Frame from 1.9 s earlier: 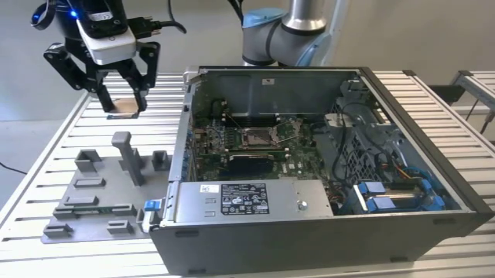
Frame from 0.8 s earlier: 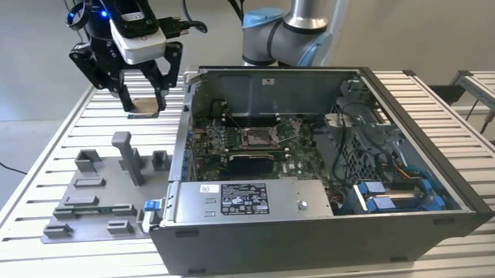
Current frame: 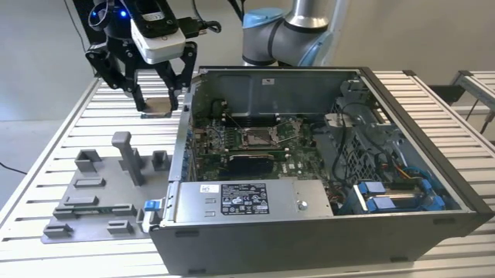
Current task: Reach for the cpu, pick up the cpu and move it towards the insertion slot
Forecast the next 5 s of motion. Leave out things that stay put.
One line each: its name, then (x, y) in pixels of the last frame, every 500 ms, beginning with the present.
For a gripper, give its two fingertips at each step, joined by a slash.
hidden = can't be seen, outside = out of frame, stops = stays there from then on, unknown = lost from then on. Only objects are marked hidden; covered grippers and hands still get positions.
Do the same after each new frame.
square CPU chip: (157, 107) (167, 106) (176, 106) (186, 106) (195, 106) (205, 106) (217, 105) (229, 105) (242, 104) (254, 104) (264, 104)
black two-finger gripper: (141, 109)/(174, 108) (150, 109)/(183, 108) (160, 109)/(193, 108) (169, 108)/(202, 108) (179, 108)/(212, 107) (189, 108)/(222, 107) (201, 108)/(233, 107) (214, 108)/(245, 107) (226, 108)/(257, 107) (238, 107)/(269, 107) (249, 107)/(280, 106)

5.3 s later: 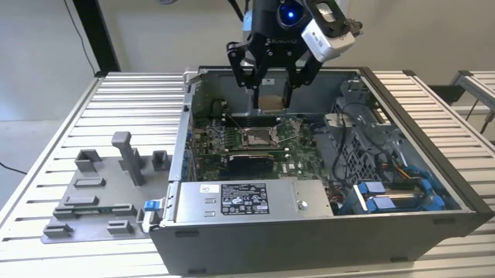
square CPU chip: (271, 103) (280, 103) (287, 103) (289, 103) (290, 102) (289, 102) (288, 101) (286, 100) (284, 96) (283, 93) (282, 90)
black two-finger gripper: (255, 107)/(286, 106) (264, 107)/(295, 106) (271, 106)/(301, 106) (275, 106)/(304, 106) (275, 106)/(304, 106) (274, 105)/(304, 105) (273, 104)/(303, 104) (271, 103)/(301, 103) (270, 99)/(299, 99) (269, 96)/(297, 96) (268, 93)/(296, 93)

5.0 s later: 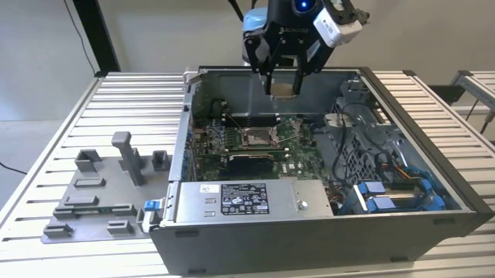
square CPU chip: (282, 90) (281, 89) (280, 87) (279, 85) (277, 82) (274, 79) (273, 77) stops
black two-finger gripper: (268, 93)/(296, 93) (267, 92)/(295, 92) (266, 90)/(294, 90) (265, 87)/(292, 87) (263, 84)/(290, 85) (261, 81)/(287, 82) (260, 79)/(286, 80) stops

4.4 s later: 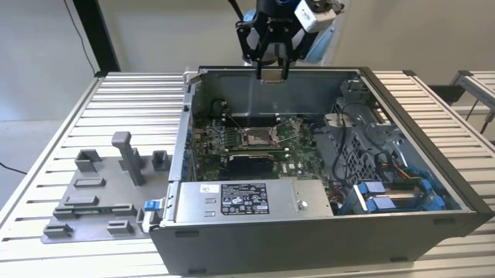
black two-finger gripper: (258, 78)/(285, 78) (257, 78)/(283, 78) (256, 78)/(282, 78) (255, 78)/(280, 78) (255, 77)/(279, 78) (254, 77)/(278, 77) (254, 76)/(278, 77) (254, 76)/(278, 77) (254, 76)/(278, 77) (254, 73)/(278, 74) (254, 70)/(278, 70)

